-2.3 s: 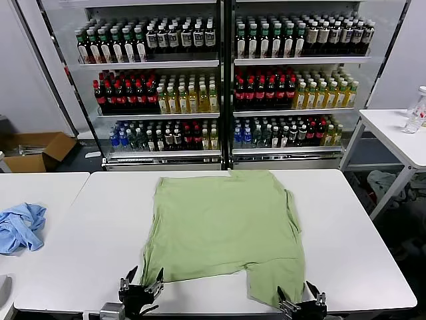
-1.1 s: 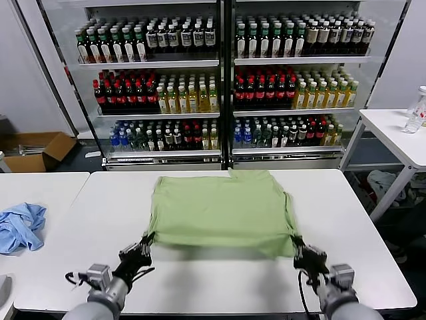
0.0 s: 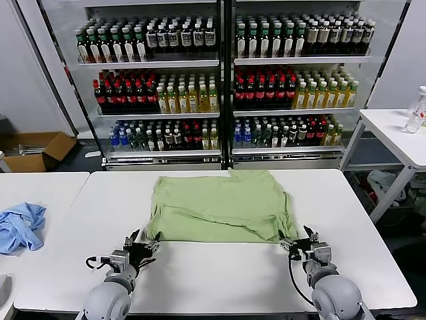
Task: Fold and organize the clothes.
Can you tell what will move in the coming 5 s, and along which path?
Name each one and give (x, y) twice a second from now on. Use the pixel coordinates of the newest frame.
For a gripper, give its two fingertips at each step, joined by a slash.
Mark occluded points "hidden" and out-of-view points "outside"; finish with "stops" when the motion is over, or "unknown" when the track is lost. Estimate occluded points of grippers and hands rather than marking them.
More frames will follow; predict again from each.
light green shirt: (223, 208) (222, 208) (227, 228) (229, 235) (230, 235) (229, 235) (229, 234) (229, 233) (231, 234) (233, 244) (231, 246)
robot's left gripper: (139, 230)/(158, 233) (149, 237)/(154, 238) (151, 257)/(153, 257) (132, 245)/(145, 246) (134, 214)/(157, 216) (142, 201)/(163, 202) (152, 204)/(160, 204) (161, 202)/(162, 202) (158, 199)/(159, 198) (158, 221)/(159, 221) (156, 230)/(161, 231)
robot's right gripper: (304, 231)/(284, 234) (296, 240)/(290, 241) (310, 261)/(307, 262) (317, 222)/(298, 224) (289, 183)/(267, 186) (277, 182)/(258, 184) (266, 186)/(259, 187) (262, 177)/(260, 177) (273, 177)/(271, 177) (288, 206)/(286, 206) (296, 228)/(284, 230)

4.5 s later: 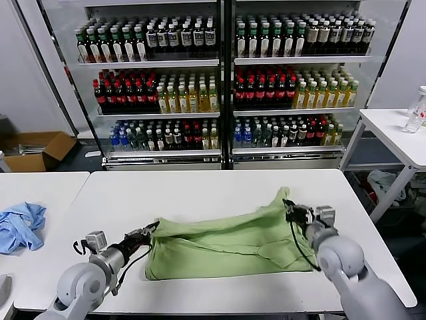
light green shirt: (233, 244) (231, 246) (230, 247) (230, 247) (207, 247) (158, 244) (168, 242) (180, 241) (181, 243) stops
robot's left gripper: (158, 221)/(159, 221) (156, 230)/(161, 231) (145, 236)/(165, 238) (156, 249)/(163, 250) (142, 254)/(144, 254) (74, 233)/(76, 233) (124, 212)/(125, 212) (178, 214)/(179, 213) (191, 219)/(202, 217) (140, 233)/(164, 229) (140, 242)/(156, 238)
robot's right gripper: (288, 206)/(286, 206) (296, 228)/(284, 230) (301, 231)/(277, 236) (301, 231)/(276, 236) (303, 223)/(278, 228) (299, 217)/(274, 223) (298, 215)/(273, 222) (294, 213)/(269, 220) (293, 210)/(268, 217) (289, 206)/(265, 213) (291, 202)/(266, 208)

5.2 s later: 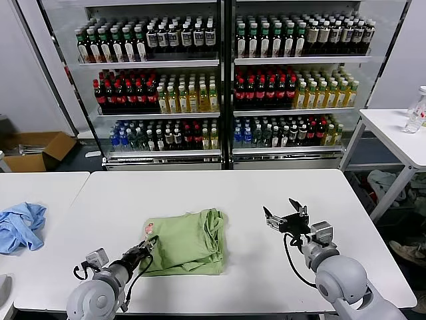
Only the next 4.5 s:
light green shirt: (183, 244) (153, 241) (115, 235) (122, 228) (156, 226) (168, 229) (178, 231) (178, 231) (210, 224) (223, 222)
robot's left gripper: (147, 241)/(157, 237) (143, 228)/(144, 227) (75, 210)/(77, 209) (121, 203)/(122, 203) (192, 207)/(194, 206) (198, 206)/(212, 203) (134, 217)/(159, 212) (114, 222)/(140, 218) stops
robot's right gripper: (292, 201)/(268, 207) (299, 200)/(274, 206) (299, 194)/(274, 200) (295, 188)/(269, 194) (298, 183)/(272, 189) (283, 191)/(259, 196) (237, 215)/(215, 219) (222, 220)/(213, 222) (240, 214)/(238, 214) (287, 185)/(276, 188)

